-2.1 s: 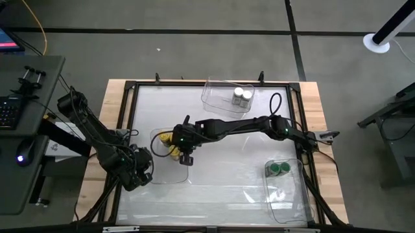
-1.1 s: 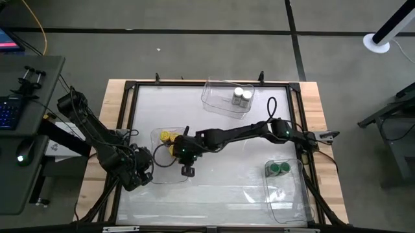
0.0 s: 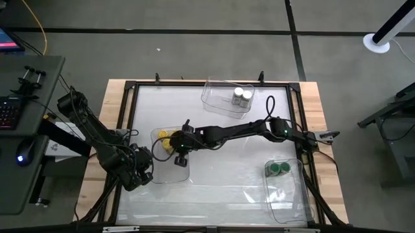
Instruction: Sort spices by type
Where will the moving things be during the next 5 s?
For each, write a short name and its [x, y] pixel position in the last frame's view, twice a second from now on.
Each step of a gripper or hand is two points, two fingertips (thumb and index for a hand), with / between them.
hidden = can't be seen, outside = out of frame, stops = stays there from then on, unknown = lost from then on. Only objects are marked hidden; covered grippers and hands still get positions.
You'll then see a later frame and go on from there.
yellow-capped spice jar: [163, 137] [163, 137] [163, 137] [163, 137] [168, 136] [172, 136] stops
robot's left gripper: [153, 163]/[153, 163] [154, 158]/[154, 158] [148, 143]/[148, 143] [151, 147]/[151, 147] [160, 136]/[160, 136] [170, 117]/[170, 117] [156, 117]/[156, 117] stops
robot's right gripper: [174, 147]/[174, 147] [182, 137]/[182, 137] [210, 130]/[210, 130] [239, 135]/[239, 135] [242, 134]/[242, 134] [240, 133]/[240, 133] [239, 133]/[239, 133] [249, 137]/[249, 137] [238, 133]/[238, 133] [246, 129]/[246, 129] [247, 132]/[247, 132]

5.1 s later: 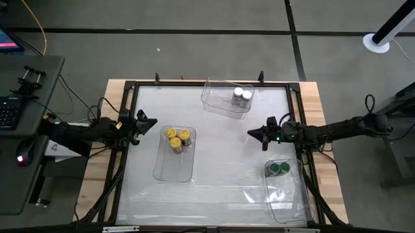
robot's left gripper: [157, 120]/[157, 120] [158, 120]/[158, 120] [163, 126]/[163, 126] [163, 125]/[163, 125] [163, 125]/[163, 125] [163, 125]/[163, 125] [163, 137]/[163, 137] stops
robot's right gripper: [247, 132]/[247, 132] [254, 131]/[254, 131] [261, 127]/[261, 127] stops

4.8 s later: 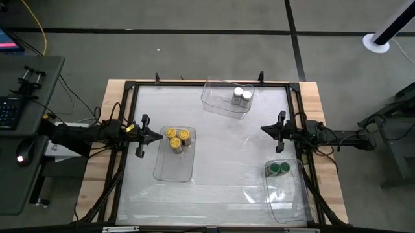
human hand: outside outside outside [0, 168]/[8, 164] [7, 154]/[22, 139] [9, 155]/[23, 139] [10, 155]/[23, 140] [10, 155]/[21, 139] [9, 155]/[20, 140] [9, 156]/[20, 142] [9, 157]/[19, 144]

